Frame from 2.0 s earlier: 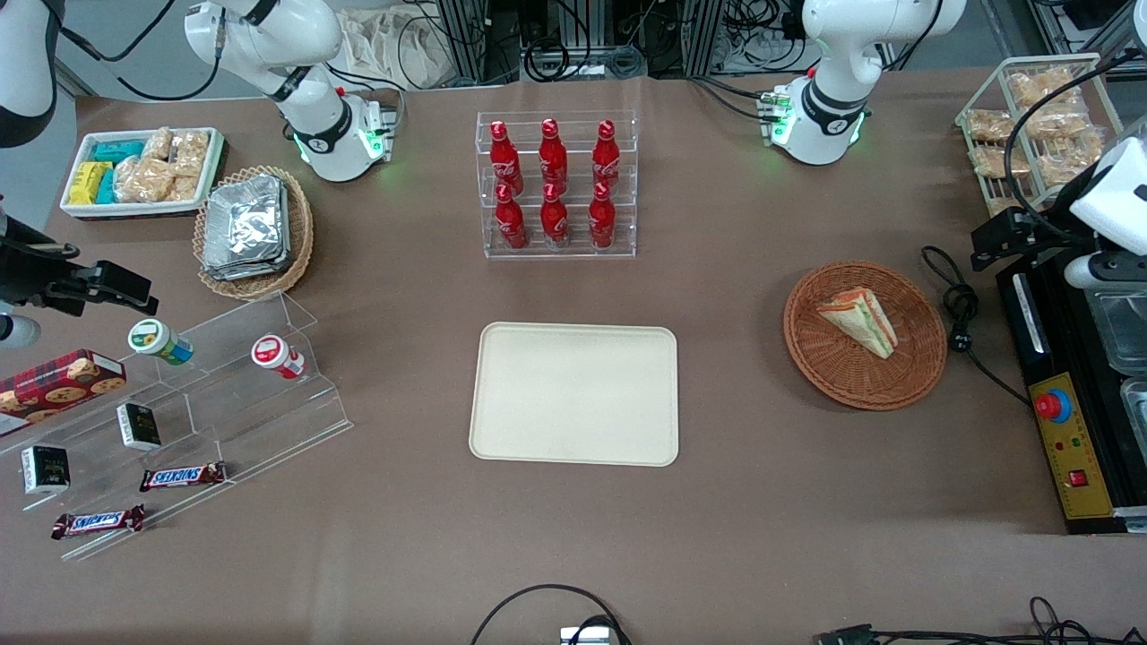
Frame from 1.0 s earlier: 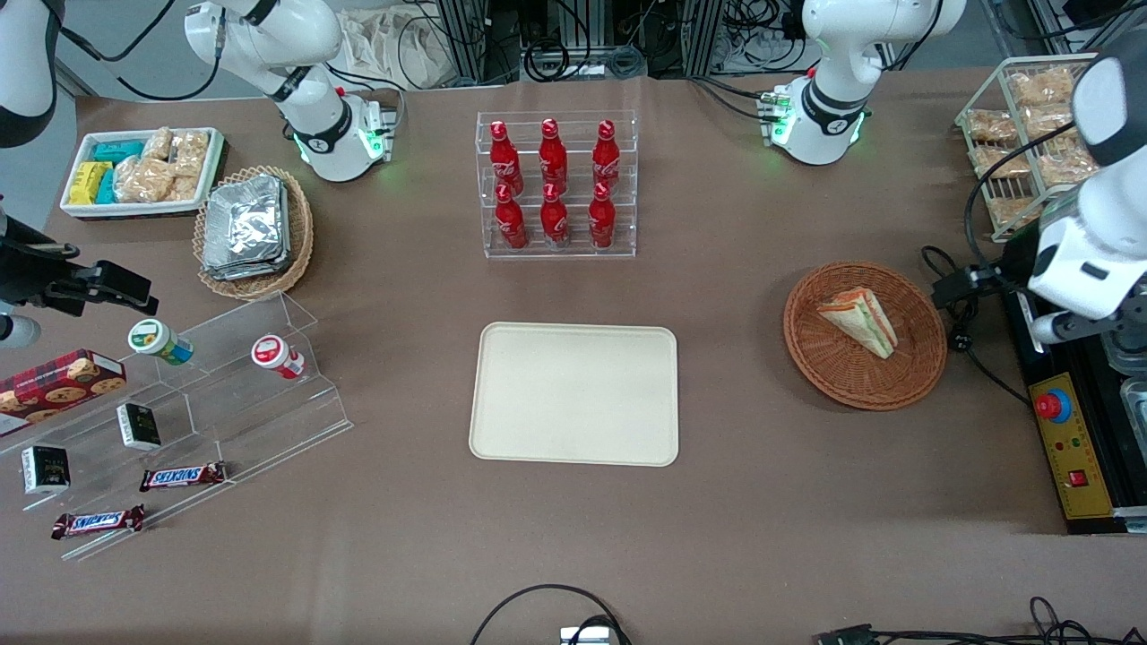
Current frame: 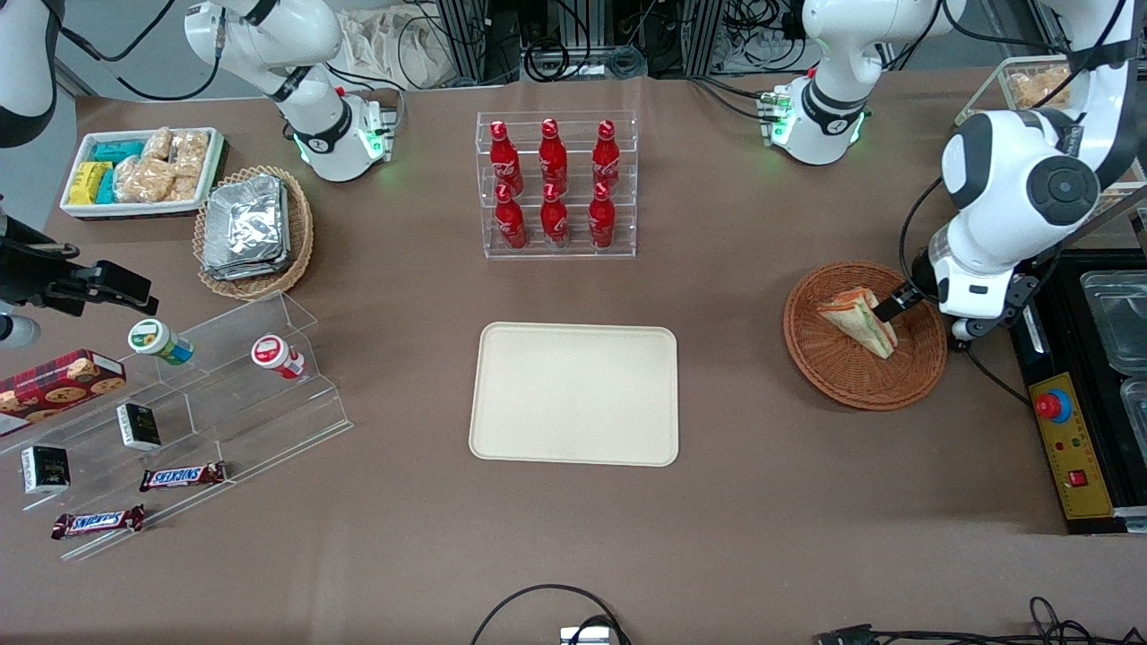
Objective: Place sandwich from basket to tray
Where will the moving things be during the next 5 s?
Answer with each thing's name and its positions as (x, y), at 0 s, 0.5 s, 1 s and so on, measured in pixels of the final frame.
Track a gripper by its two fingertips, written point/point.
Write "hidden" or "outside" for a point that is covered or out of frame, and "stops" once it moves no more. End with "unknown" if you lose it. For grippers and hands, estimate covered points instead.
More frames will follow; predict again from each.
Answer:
triangular sandwich: (860, 321) (860, 321) (860, 321) (860, 321) (860, 321) (863, 324) (872, 329) (852, 336) (797, 347) (737, 370) (681, 388)
gripper: (880, 314)/(920, 284) (865, 316)/(898, 284) (857, 319)/(888, 287) (847, 325)/(875, 294) (851, 321)/(866, 305) (857, 318)/(863, 312) (869, 313)/(877, 311) (853, 314)/(862, 315) (799, 321)/(809, 323) (733, 342)/(743, 344) (675, 359)/(685, 361)

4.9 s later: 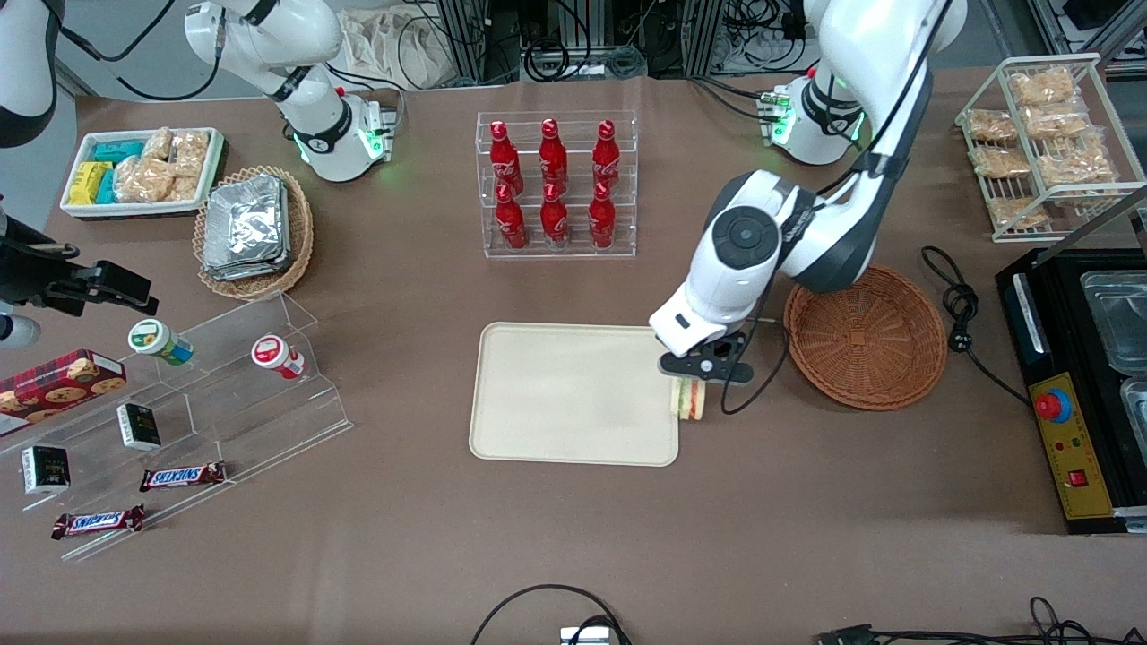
triangular sandwich: (690, 387) (656, 392) (641, 391) (635, 389) (634, 389) hidden (634, 389) stops
gripper: (686, 357)/(695, 358) (652, 368)/(661, 370) (637, 374)/(646, 375) (636, 374)/(646, 375) (624, 372)/(659, 377) (615, 383)/(664, 385) (670, 401)/(726, 392) (777, 407)/(838, 385) (879, 395)/(947, 377) (960, 371)/(1035, 358) (985, 326)/(1064, 318)

